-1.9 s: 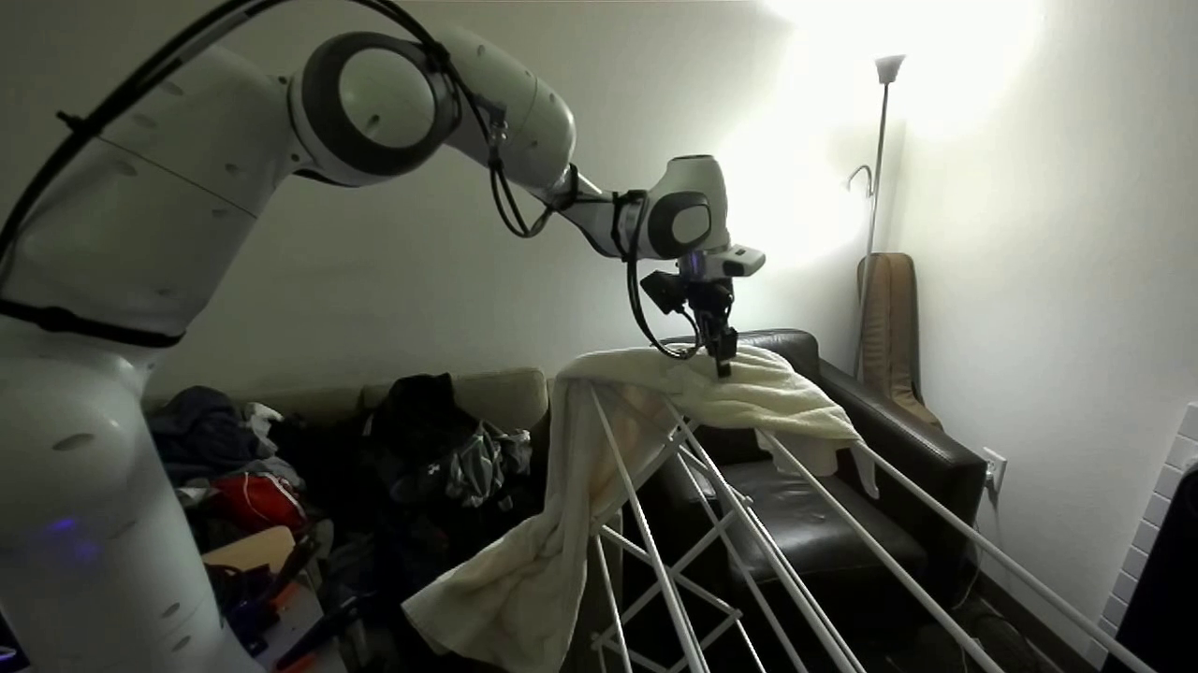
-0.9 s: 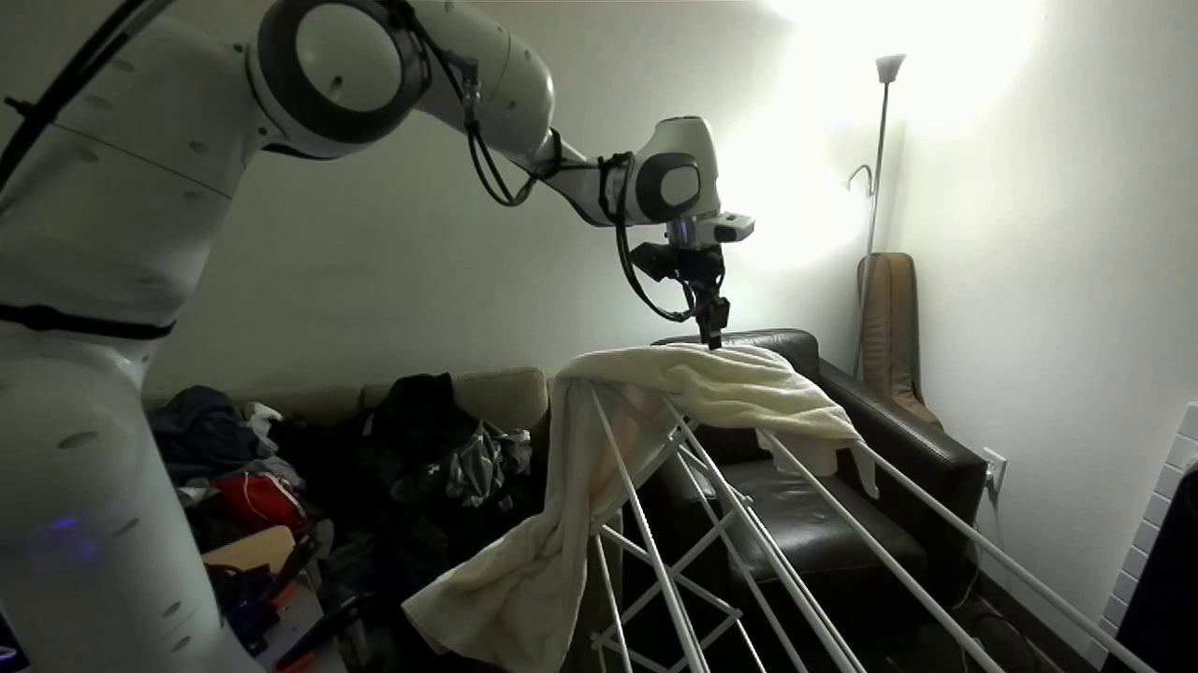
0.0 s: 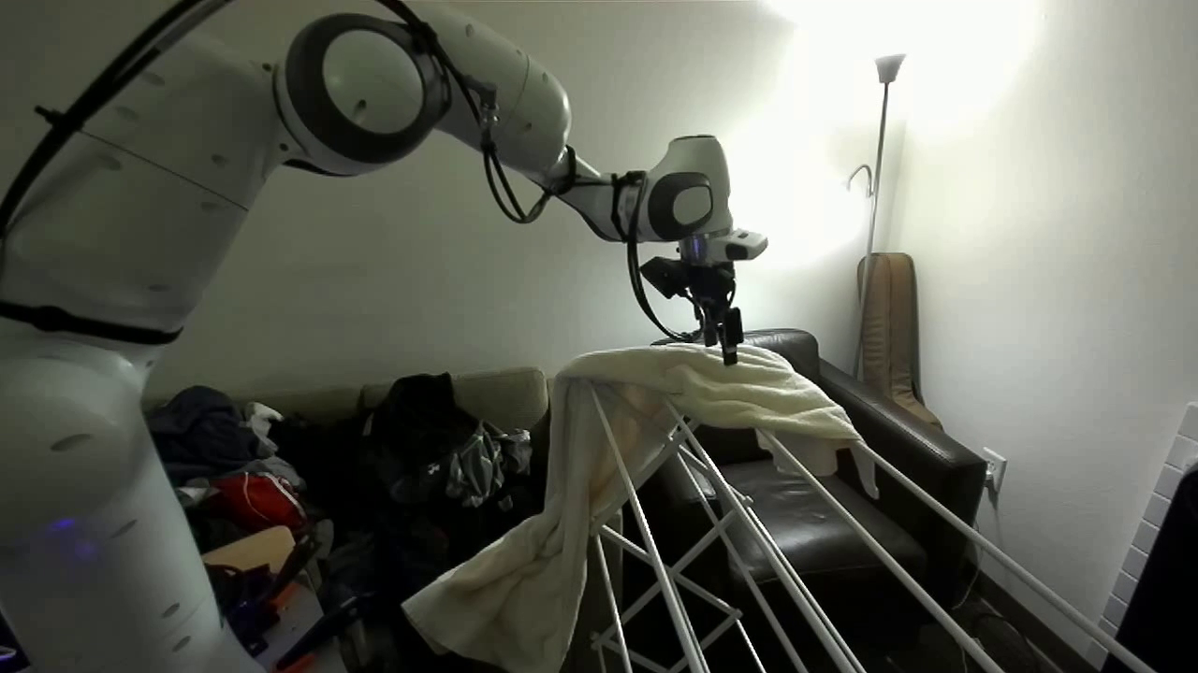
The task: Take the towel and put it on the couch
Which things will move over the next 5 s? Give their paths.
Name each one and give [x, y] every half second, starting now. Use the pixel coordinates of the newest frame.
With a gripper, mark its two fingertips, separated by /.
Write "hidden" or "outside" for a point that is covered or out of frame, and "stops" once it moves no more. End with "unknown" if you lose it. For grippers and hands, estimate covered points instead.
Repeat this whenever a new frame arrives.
cream towel: [610, 484] [610, 484] [610, 484] [610, 484] [609, 482] [604, 480] [590, 479] [576, 477] [562, 480] [545, 493] [537, 497]
gripper: [729, 364]/[712, 347] [728, 374]/[711, 353] [721, 375]/[708, 358] [721, 370]/[717, 364] [720, 367]/[719, 366] [714, 338]/[713, 336] [671, 291]/[670, 290] [630, 280]/[629, 280] [597, 284]/[595, 283] [571, 292]/[569, 291] [555, 296]/[553, 295]

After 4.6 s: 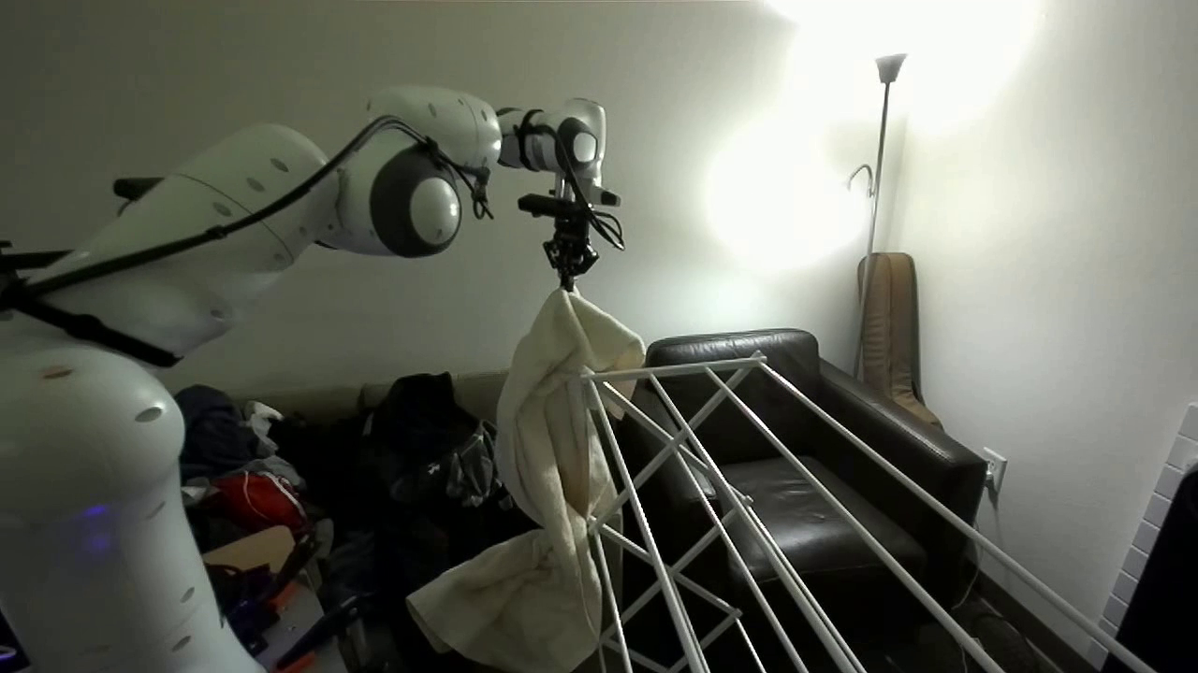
cream towel: [541, 495] [536, 497] [535, 497] [535, 497] [535, 502] [528, 509] [521, 511] [516, 515] [512, 518] stops
gripper: [568, 293]/[566, 292] [551, 297]/[549, 296] [544, 297]/[541, 296] [549, 295]/[547, 295] [545, 307]/[543, 306] [525, 321]/[522, 321] [504, 326]/[501, 325] [487, 332]/[485, 331] [484, 342]/[482, 342] [478, 349]/[476, 348] [473, 355]/[471, 354]

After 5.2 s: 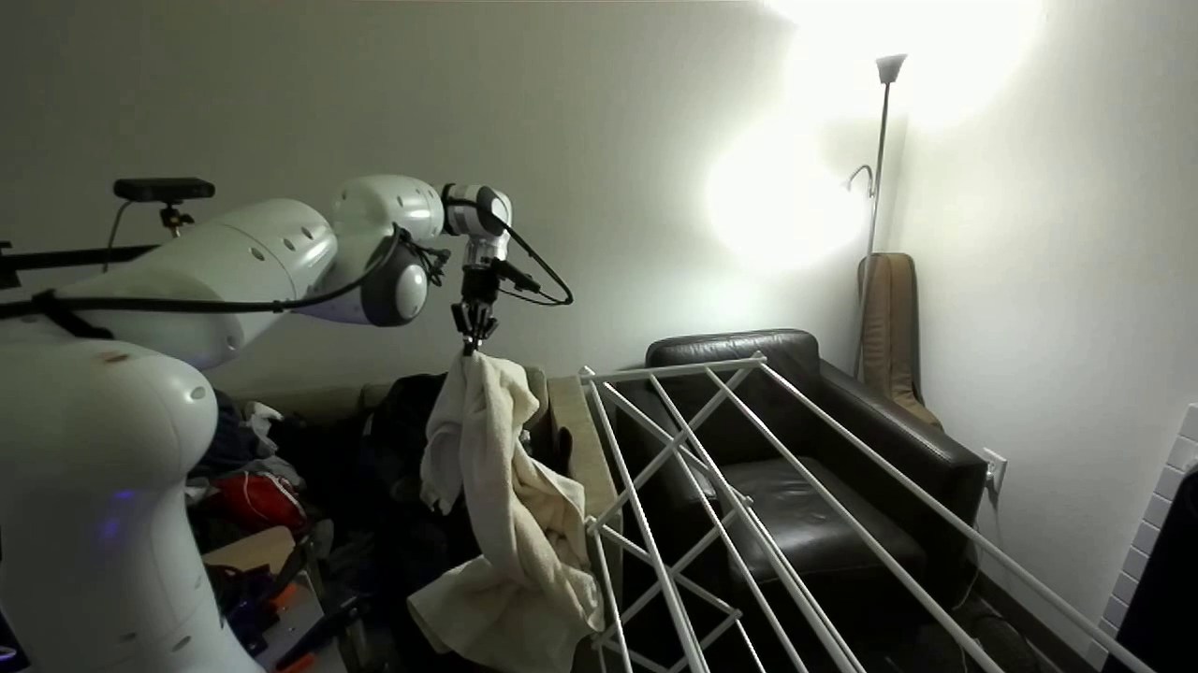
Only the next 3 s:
cream towel: [507, 525] [509, 527] [512, 524] [514, 542] [517, 566] stops
gripper: [471, 357]/[470, 356] [479, 357]/[477, 357] [495, 349]/[494, 349] [500, 347]/[498, 347] [515, 344]/[505, 346] [552, 343]/[524, 345] [567, 348]/[531, 347]

